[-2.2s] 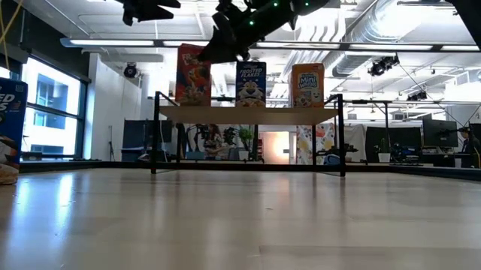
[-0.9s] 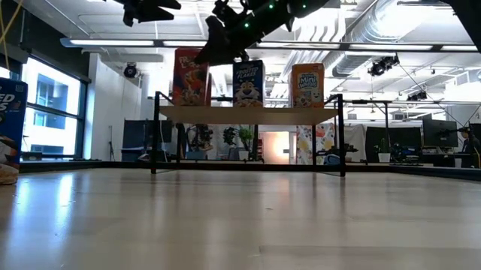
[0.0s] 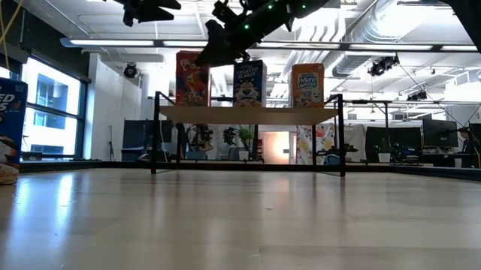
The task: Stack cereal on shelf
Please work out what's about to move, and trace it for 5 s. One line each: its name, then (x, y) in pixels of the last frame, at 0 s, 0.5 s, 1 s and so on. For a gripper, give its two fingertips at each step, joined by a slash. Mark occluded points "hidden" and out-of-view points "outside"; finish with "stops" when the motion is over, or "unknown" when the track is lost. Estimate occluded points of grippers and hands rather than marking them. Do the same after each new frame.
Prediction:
robot's right gripper: (198, 61)/(207, 65) (196, 59)/(205, 62) (197, 60)/(206, 62) (198, 61)/(208, 63) (201, 51)/(212, 54) (204, 40)/(215, 46) (199, 56)/(210, 62) (195, 66)/(207, 72) (197, 71)/(209, 76) (205, 61)/(215, 67) (225, 42)/(232, 51)

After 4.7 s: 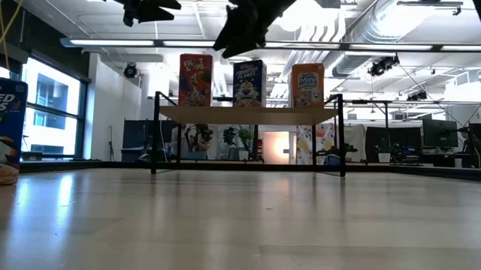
robot's left gripper: (174, 17)/(181, 8) (174, 17)/(181, 8) (174, 17)/(181, 8) (174, 17)/(181, 8) (174, 17)/(181, 8) (174, 17)/(181, 8) (174, 17)/(181, 8) (174, 17)/(181, 8) (174, 14)/(181, 5) outside (160, 5)/outside
robot's right gripper: (215, 48)/(223, 55) (233, 32)/(239, 42) (291, 12)/(293, 26) (339, 20)/(336, 34) (358, 51)/(353, 65) (367, 65)/(360, 79) (366, 80)/(361, 93) (366, 83)/(362, 95) stops

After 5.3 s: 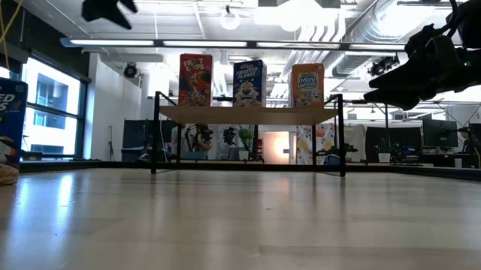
blue Frosted Flakes box: (5, 130) (5, 130) (5, 130) (5, 130) (5, 130) (5, 130) (5, 130) (5, 129) (40, 115) (99, 92) (167, 91)
robot's left gripper: (134, 27)/(139, 12) (99, 45)/(106, 33) (46, 61)/(52, 50) (5, 61)/(8, 49) outside outside outside outside (5, 85)/outside (102, 67)/(98, 62) (164, 67)/(161, 64)

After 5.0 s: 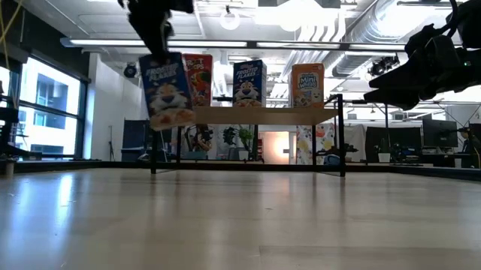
blue Frosted Flakes box: (167, 91) (169, 124) (176, 129) (182, 134) (187, 137) (188, 139) stops
robot's left gripper: (164, 67)/(161, 64) (175, 99)/(170, 99) (181, 108)/(176, 107) (191, 107)/(186, 106) (192, 110)/(187, 109) (193, 110)/(186, 109) (193, 105)/(184, 103) (192, 66)/(187, 62) (187, 24)/(184, 14) outside outside
robot's right gripper: (367, 85)/(362, 97) (367, 86)/(363, 98) (367, 87)/(363, 99) (367, 87)/(363, 99) (367, 87)/(363, 99) (367, 87)/(363, 99) (367, 87)/(363, 99) (367, 87)/(363, 99) (367, 87)/(363, 99) (367, 87)/(363, 99) (365, 71)/(360, 86)

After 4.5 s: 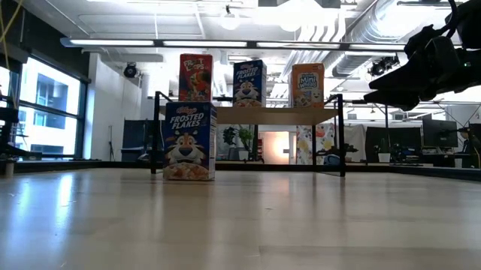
blue Frosted Flakes box: (189, 141) (189, 141) (189, 141) (189, 141) (189, 141) (189, 141) (189, 141) (189, 141) (189, 141) (189, 141) (188, 127)
robot's right gripper: (367, 87)/(363, 99) (365, 71)/(360, 86) (373, 10)/(363, 30) (338, 0)/(334, 19) outside/(285, 13) (234, 12)/(236, 30) (203, 61)/(210, 73) (201, 85)/(209, 94) (198, 110)/(207, 116) (198, 110)/(203, 115) (193, 102)/(198, 107)

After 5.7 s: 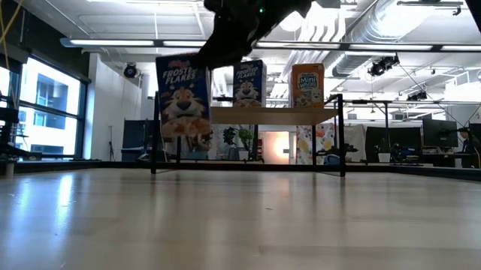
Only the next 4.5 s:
blue Frosted Flakes box: (184, 94) (214, 63) (239, 63) (251, 69) (264, 44) (281, 35) (278, 46) (263, 62) (251, 75) (252, 77)
robot's right gripper: (193, 64)/(195, 70) (225, 32)/(226, 38) (246, 41)/(246, 47) (257, 47)/(256, 54) (267, 17)/(264, 25) (295, 11)/(291, 18) (292, 26)/(290, 32) (269, 40)/(269, 45) (259, 50)/(259, 54) (260, 57)/(259, 61)

